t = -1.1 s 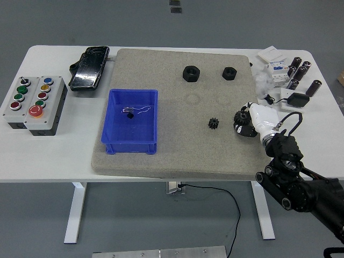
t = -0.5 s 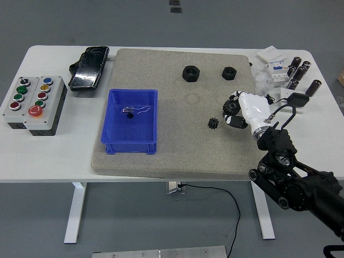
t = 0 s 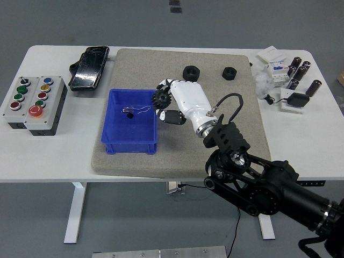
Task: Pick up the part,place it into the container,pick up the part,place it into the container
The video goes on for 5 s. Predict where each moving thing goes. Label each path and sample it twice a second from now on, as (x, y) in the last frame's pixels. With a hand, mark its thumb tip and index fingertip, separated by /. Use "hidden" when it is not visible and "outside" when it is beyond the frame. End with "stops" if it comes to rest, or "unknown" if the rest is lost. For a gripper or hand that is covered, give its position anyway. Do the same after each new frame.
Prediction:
large black gear: (161, 99) (137, 123) (140, 125) (140, 117) (139, 114) stops
small black gear: hidden (213, 123) (213, 123) hidden (213, 123) (213, 123) (196, 116) (158, 107) (136, 130) (127, 127) (125, 126)
white and black robot hand: (157, 109)/(159, 88) (135, 130)/(134, 107) (149, 122)/(148, 98) (180, 115)/(184, 93) (208, 126)/(212, 108) (210, 127)/(212, 114) (193, 120)/(194, 108) (157, 113)/(155, 98) (141, 135)/(138, 118) (154, 120)/(154, 103) (209, 97)/(212, 83)

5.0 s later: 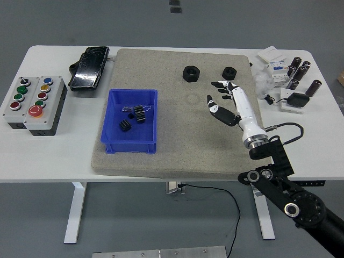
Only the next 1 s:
white and black robot hand: (209, 97)/(212, 83) (290, 89)/(291, 74) (329, 82)/(330, 64)

